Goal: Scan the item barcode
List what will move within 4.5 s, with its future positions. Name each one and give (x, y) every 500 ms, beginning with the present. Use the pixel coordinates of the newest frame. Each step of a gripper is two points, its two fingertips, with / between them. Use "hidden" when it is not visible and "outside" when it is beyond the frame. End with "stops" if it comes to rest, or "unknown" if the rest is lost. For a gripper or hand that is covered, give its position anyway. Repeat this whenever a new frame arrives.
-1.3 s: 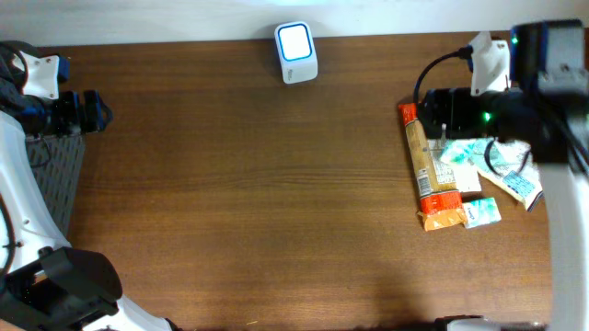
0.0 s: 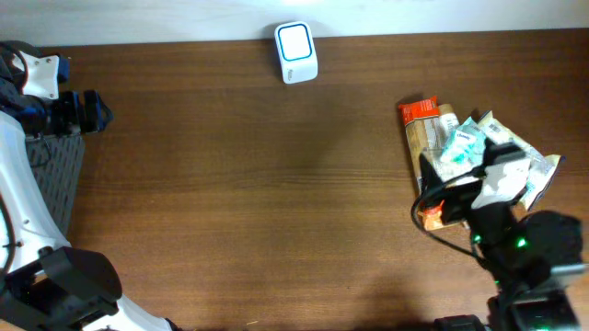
robot's left gripper: (62, 123)/(110, 113) (62, 122)/(110, 113) (62, 122)/(110, 113) (62, 122)/(110, 113) (110, 90)/(173, 106) (159, 152)/(214, 172) (167, 202)/(217, 217) stops
robot's right gripper: (422, 154)/(482, 139) (404, 195)/(456, 183) (398, 206)/(446, 194) stops

